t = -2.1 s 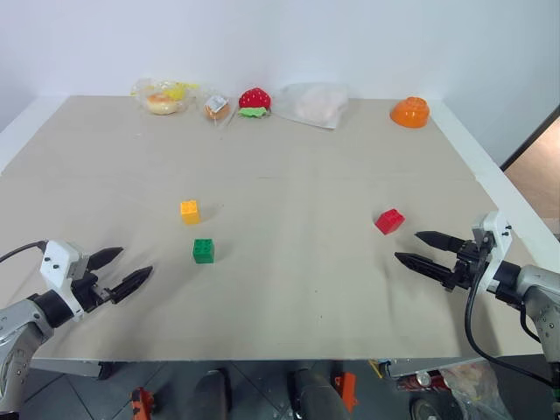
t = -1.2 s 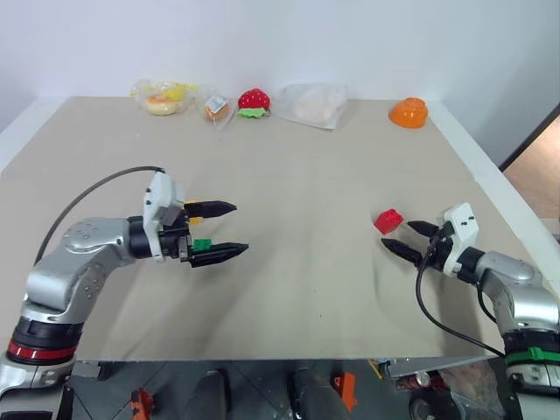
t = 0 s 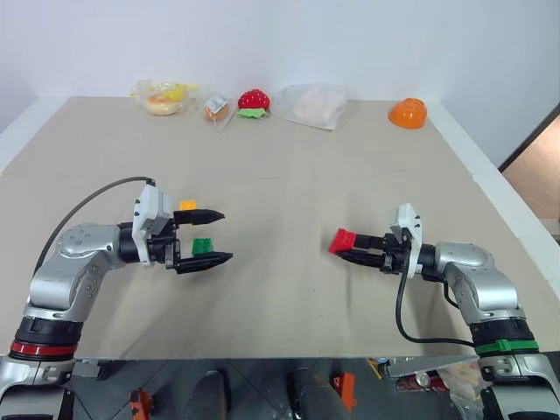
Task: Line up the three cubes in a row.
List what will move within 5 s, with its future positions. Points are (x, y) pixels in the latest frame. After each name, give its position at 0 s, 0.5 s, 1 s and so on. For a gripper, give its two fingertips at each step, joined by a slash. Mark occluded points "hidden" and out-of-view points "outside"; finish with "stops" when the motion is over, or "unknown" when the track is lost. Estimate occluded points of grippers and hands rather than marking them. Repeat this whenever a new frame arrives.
red cube: (342, 242) (334, 268) (332, 270) (332, 270) (332, 270) (332, 270) (334, 270) (336, 270) (340, 271) stops
green cube: (202, 250) (202, 250) (202, 250) (202, 250) (202, 250) (212, 252) (235, 255) (259, 259) (279, 259) (289, 262) (291, 264)
yellow cube: (189, 212) (189, 212) (189, 212) (189, 212) (189, 212) (190, 211) (192, 210) (195, 209) (201, 208) (203, 208) hidden
left gripper: (225, 216)/(234, 255) (215, 216)/(223, 255) (210, 220)/(218, 258) (185, 233)/(195, 267) (183, 237)/(195, 268) (207, 238)/(217, 267) (234, 243)/(240, 269) (260, 248)/(263, 271) (279, 250)/(282, 272) (289, 254)/(291, 276) (289, 247)/(289, 274)
right gripper: (345, 238)/(334, 252) (336, 260)/(330, 280) (326, 255)/(326, 283) (334, 228)/(335, 268) (336, 198)/(337, 244) (334, 211)/(333, 256) (343, 215)/(341, 261) (353, 219)/(349, 265) (360, 220)/(353, 266) (354, 219)/(347, 265) (349, 219)/(342, 264)

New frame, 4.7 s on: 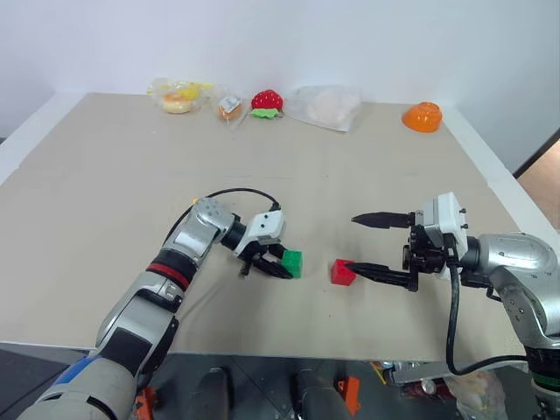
yellow cube: (202, 208) hidden (196, 209) (196, 209) (196, 209) (196, 209) (193, 208) (193, 207) (192, 205) (201, 213) (223, 235)
left gripper: (291, 255)/(293, 277) (287, 241)/(287, 272) (243, 228)/(246, 264) (193, 217)/(211, 243) (165, 209)/(193, 225) (167, 202)/(193, 218) (173, 202)/(197, 219) (181, 202)/(200, 216) (188, 202)/(203, 213) (202, 210)/(213, 223) (225, 228)/(232, 249)
right gripper: (351, 220)/(344, 265) (348, 218)/(341, 263) (347, 203)/(338, 247) (334, 194)/(324, 237) (323, 198)/(315, 241) (322, 200)/(313, 243) (319, 192)/(308, 237) (319, 192)/(308, 236) (319, 191)/(308, 235) (321, 196)/(311, 241) (328, 208)/(323, 256)

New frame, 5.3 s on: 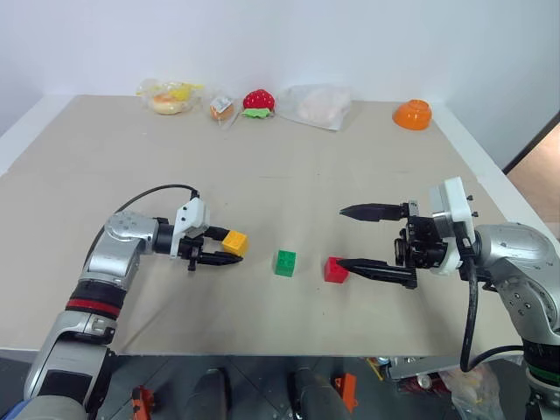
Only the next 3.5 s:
yellow cube: (235, 243) (235, 244) (236, 251) (235, 254) (238, 255) stops
left gripper: (237, 236)/(243, 259) (236, 238)/(243, 256) (237, 246)/(247, 264) (237, 249)/(246, 267) (239, 249)/(250, 270) (226, 251)/(236, 277) (188, 250)/(198, 272) (160, 238)/(176, 256)
right gripper: (339, 212)/(335, 262) (337, 215)/(331, 262) (331, 218)/(323, 265) (327, 219)/(321, 266) (328, 218)/(321, 264) (328, 216)/(322, 263) (332, 213)/(326, 259) (338, 212)/(331, 255)

